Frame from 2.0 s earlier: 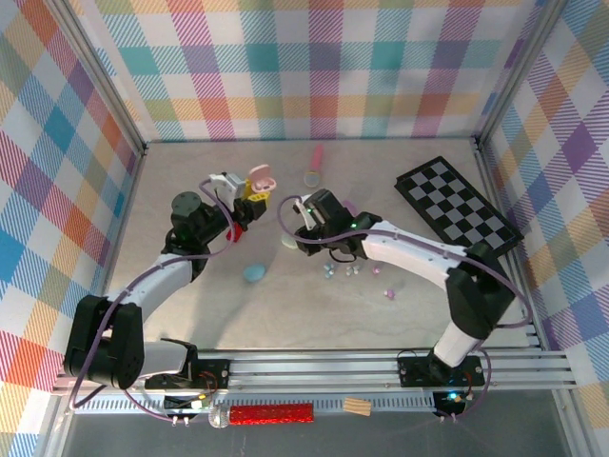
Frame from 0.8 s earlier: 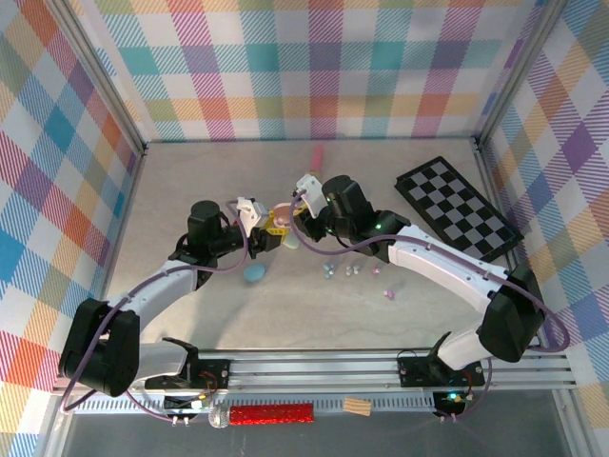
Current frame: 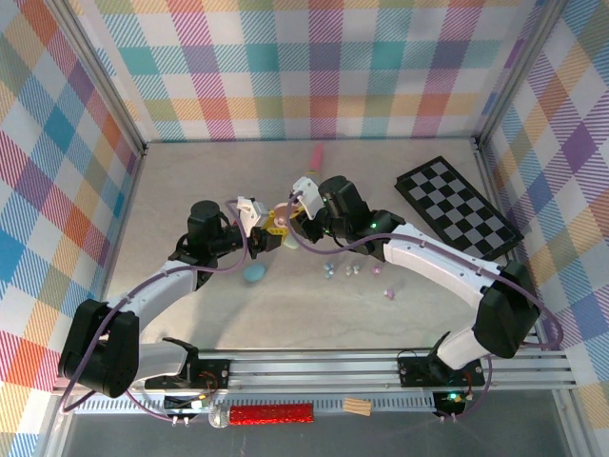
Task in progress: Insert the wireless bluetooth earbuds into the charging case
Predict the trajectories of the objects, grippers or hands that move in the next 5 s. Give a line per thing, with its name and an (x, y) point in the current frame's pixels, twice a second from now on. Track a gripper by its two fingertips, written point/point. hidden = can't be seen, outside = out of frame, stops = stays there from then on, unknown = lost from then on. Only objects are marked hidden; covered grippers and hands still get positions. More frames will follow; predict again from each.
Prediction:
pink charging case: (283, 214) (283, 213) (286, 214) (286, 214) (286, 209) (288, 202) (300, 202) (309, 213) (311, 213) (311, 210) hidden
robot's left gripper: (283, 220)/(288, 230) (283, 218)/(289, 228) (285, 218)/(289, 228) (285, 218)/(289, 228) (284, 203)/(289, 213) (289, 200)/(294, 211) (284, 195)/(299, 224) (267, 210)/(288, 235) (262, 213)/(285, 236) (250, 212)/(278, 226) (226, 215)/(254, 214)
robot's right gripper: (291, 220)/(296, 214) (290, 220)/(300, 210) (297, 196)/(313, 187) (290, 202)/(306, 195) (303, 200)/(317, 203) (291, 198)/(295, 205) (301, 202)/(304, 206) (313, 212)/(318, 215) (308, 210)/(315, 214) (309, 205)/(327, 210) (286, 239)/(303, 228)

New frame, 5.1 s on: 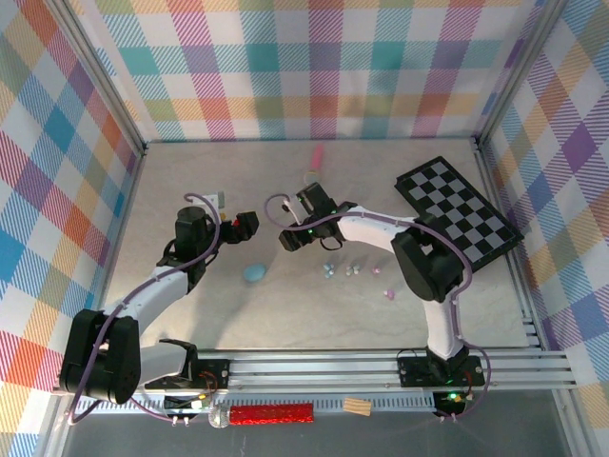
mint green charging case: hidden hidden hidden hidden (291, 235) (296, 224) (304, 227) (304, 237) stops
robot's left gripper: (224, 215)/(252, 213) (225, 215)/(253, 213) (227, 216)/(254, 214) (227, 216)/(254, 214) (227, 215)/(255, 214) (255, 204)/(278, 222) (294, 222)/(303, 251) (306, 230)/(309, 255) (307, 234)/(309, 257) stops
robot's right gripper: (286, 240)/(303, 229) (287, 244)/(300, 235) (287, 244)/(299, 235) (288, 246)/(300, 237) (290, 247)/(299, 240) (298, 231)/(306, 222) (308, 238)/(312, 228) (310, 248)/(312, 237) stops

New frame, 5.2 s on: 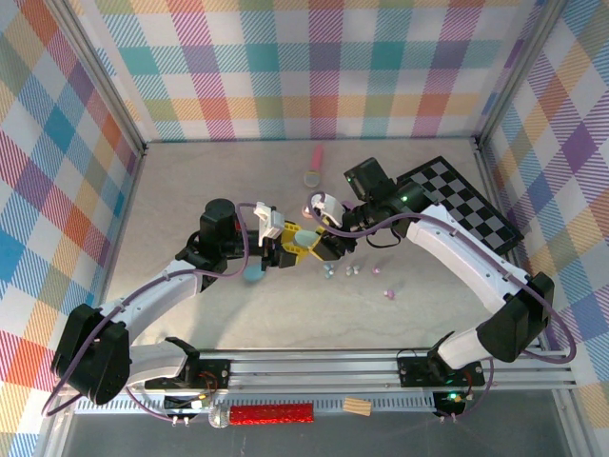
mint green charging case: (306, 239) (307, 237) (308, 236) (307, 232) (302, 221) (297, 215) (297, 214) (295, 213) (274, 193) (268, 189) (267, 189)
pale green earbud: (348, 271) (348, 271) (348, 271) (348, 271) (348, 271) (348, 271) hidden hidden hidden hidden (341, 258)
pale green earbud: (356, 269) (356, 269) (356, 269) (356, 269) (356, 269) hidden hidden hidden hidden hidden (349, 258)
robot's left gripper: (307, 238)/(308, 252) (307, 239)/(308, 251) (308, 239)/(309, 251) (308, 237)/(309, 250) (298, 221)/(300, 233) (296, 216)/(298, 228) (296, 217)/(298, 229) (295, 216)/(298, 228) (272, 197)/(276, 206) (267, 191)/(272, 201) (267, 193)/(271, 203)
robot's right gripper: (313, 250)/(317, 236) (318, 233)/(326, 217) (319, 230)/(329, 212) (318, 233)/(327, 213) (343, 235)/(357, 219) (350, 254)/(364, 257) (340, 269)/(352, 274) (329, 266)/(341, 271) (329, 258)/(343, 260) (338, 247)/(354, 248) (336, 253)/(352, 255)

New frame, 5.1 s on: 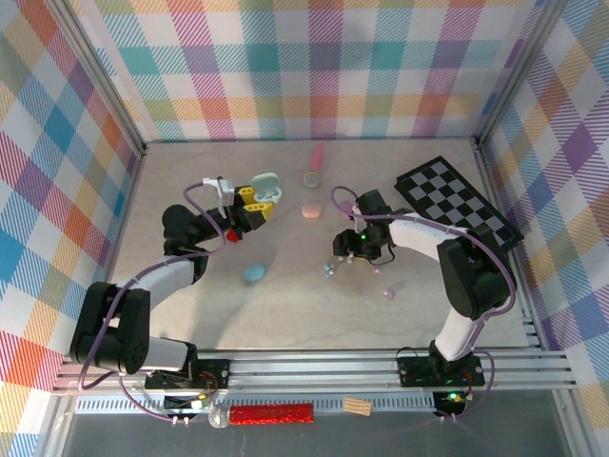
mint green charging case: (266, 189) (266, 189) (266, 189) (266, 189) (266, 189) (266, 189) (266, 189) (269, 191) (279, 198) (293, 201) (303, 201)
pale green earbud: (349, 258) (351, 263) (352, 268) stops
robot's left gripper: (267, 193)/(271, 203) (266, 193)/(271, 203) (267, 194)/(271, 203) (267, 194)/(271, 203) (266, 193)/(271, 203) (266, 193)/(271, 203) (266, 193)/(271, 203) (267, 194)/(272, 204) (281, 203)/(286, 213) (293, 206)/(298, 215) (302, 206)/(308, 215)
robot's right gripper: (336, 253)/(353, 255) (325, 244)/(341, 244) (329, 258)/(343, 258) (334, 260)/(350, 258) (333, 256)/(346, 255) (336, 265)/(347, 264) (340, 267)/(346, 267) (343, 264)/(348, 264) (345, 253)/(350, 253) (335, 235)/(340, 236) (310, 208)/(315, 207)

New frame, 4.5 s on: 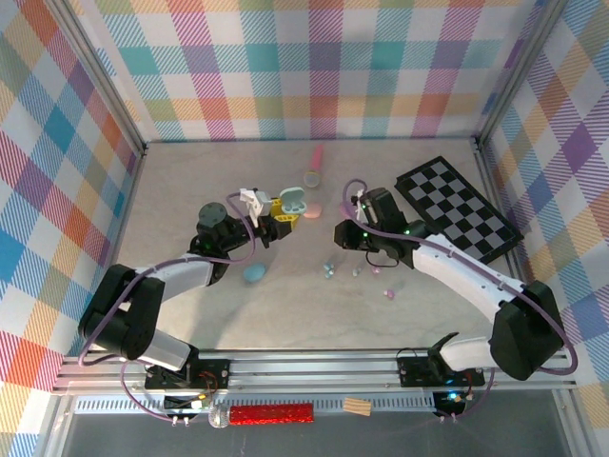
mint green charging case: (293, 201) (303, 201) (303, 202) stops
robot's left gripper: (292, 206)/(298, 215) (302, 206)/(308, 215) stops
robot's right gripper: (335, 235)/(341, 236) (311, 208)/(316, 207) (303, 206)/(308, 205) stops

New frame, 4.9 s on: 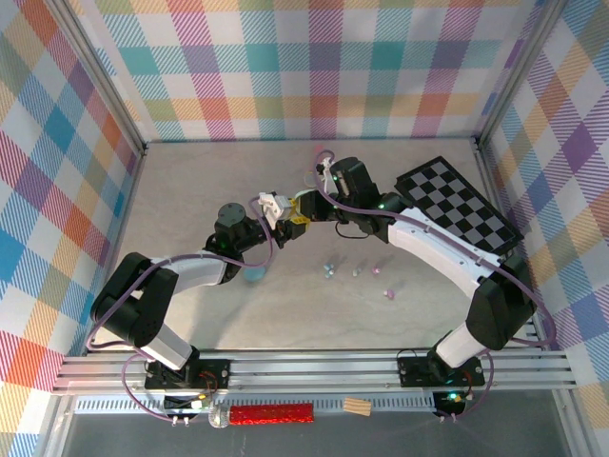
mint green charging case: (305, 205) (306, 205) (306, 206) (303, 199) (298, 193) (296, 197) (294, 193) stops
robot's left gripper: (305, 206)/(311, 216) (306, 208)/(312, 217) (305, 207)/(311, 217) (301, 199)/(308, 209) (295, 196)/(302, 206) (293, 200)/(300, 209) (292, 197)/(299, 206) (290, 196)/(297, 205) stops
robot's right gripper: (300, 206)/(305, 206) (301, 208)/(307, 208) (301, 208)/(309, 208) (316, 213)/(329, 212) (345, 250)/(361, 252) (342, 262)/(360, 263) (341, 265)/(359, 266) (337, 279)/(354, 282) (343, 274)/(360, 278) (338, 270)/(351, 273) (341, 274)/(350, 277)

